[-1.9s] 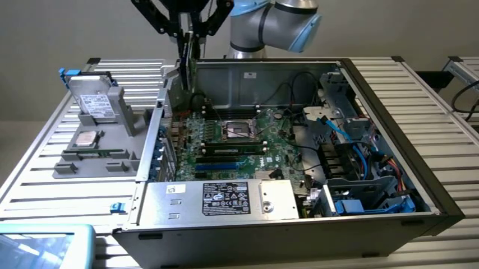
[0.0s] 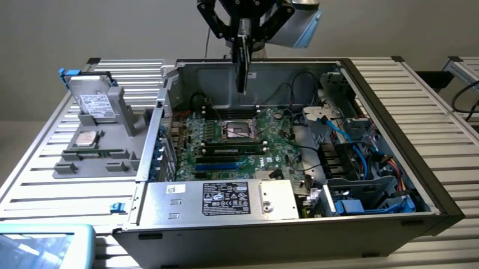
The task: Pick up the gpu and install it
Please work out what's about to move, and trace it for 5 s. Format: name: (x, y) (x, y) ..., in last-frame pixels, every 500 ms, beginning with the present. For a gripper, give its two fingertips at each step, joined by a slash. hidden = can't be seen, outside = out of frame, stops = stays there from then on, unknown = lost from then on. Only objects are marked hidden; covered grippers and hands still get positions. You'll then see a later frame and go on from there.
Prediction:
graphics card with black cooler: (242, 63) (247, 63) (252, 63) (256, 63) (258, 64) (258, 64) (258, 63) (257, 63) (256, 62) stops
gripper: (246, 57)/(235, 57) (253, 59)/(242, 59) (257, 60)/(246, 59) (261, 59)/(250, 59) (262, 59)/(251, 59) (262, 59)/(251, 59) (260, 59)/(250, 59) (259, 57)/(248, 58) (257, 58)/(247, 59) stops

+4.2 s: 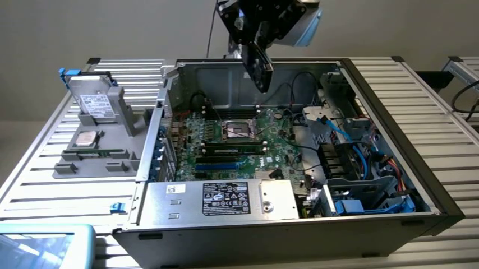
graphics card with black cooler: (255, 62) (253, 61) (252, 61) (250, 60) (248, 60) (247, 60) stops
gripper: (257, 58)/(247, 59) (255, 58)/(246, 60) (254, 58)/(245, 61) (252, 59)/(244, 61) (251, 59)/(243, 62) (250, 59)/(243, 63) (250, 60)/(243, 64) (250, 61)/(244, 65) (250, 61)/(245, 66) (251, 62)/(247, 67) (252, 63)/(249, 68)

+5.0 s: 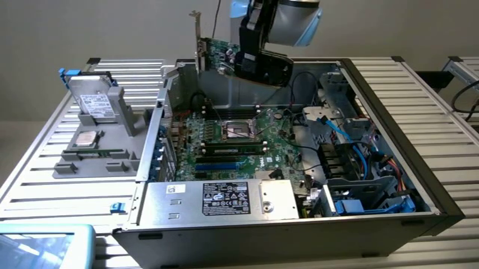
graphics card with black cooler: (245, 63) (246, 64) (247, 65) (249, 66) (250, 67) (249, 71) (246, 75) (242, 78) (235, 83) (231, 87) (229, 91)
gripper: (252, 63)/(249, 68) (253, 63)/(251, 69) (256, 64)/(255, 70) (258, 65)/(258, 71) (257, 66)/(257, 72) (256, 69)/(257, 75) (254, 73)/(255, 80) (250, 77)/(251, 83) (243, 81)/(244, 87) (238, 85)/(239, 92) (238, 89)/(239, 96)

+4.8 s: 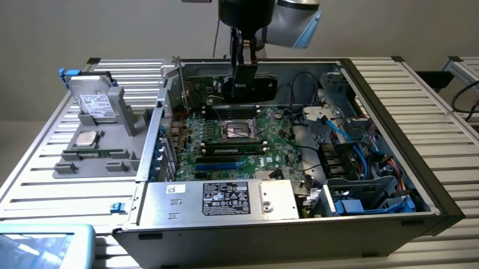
graphics card with black cooler: (230, 90) (229, 93) (228, 96) (228, 98) (227, 101) (226, 103) (226, 106) (225, 110) (225, 114) (224, 118) (223, 122)
gripper: (238, 88)/(239, 94) (237, 91)/(238, 97) (237, 94)/(238, 100) (236, 97)/(237, 104) (236, 99)/(237, 105) (235, 101)/(236, 108) (234, 103)/(235, 109) (233, 105)/(234, 112) (232, 110)/(233, 117) (232, 116)/(232, 122) (230, 119)/(231, 125)

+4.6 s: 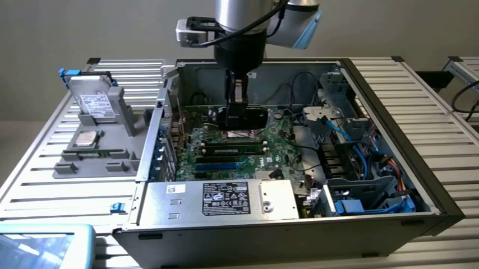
graphics card with black cooler: (224, 119) (223, 123) (222, 126) (221, 130) (220, 134) (220, 136) (220, 138) (219, 140) (219, 143) (218, 146) (218, 149)
gripper: (232, 116)/(232, 123) (229, 119)/(230, 126) (228, 123)/(228, 130) (228, 127)/(228, 134) (228, 131)/(228, 138) (228, 135)/(228, 142) (228, 137)/(228, 144) (227, 137)/(227, 144) (226, 140)/(226, 147) (226, 143)/(227, 150) (226, 146)/(226, 153)

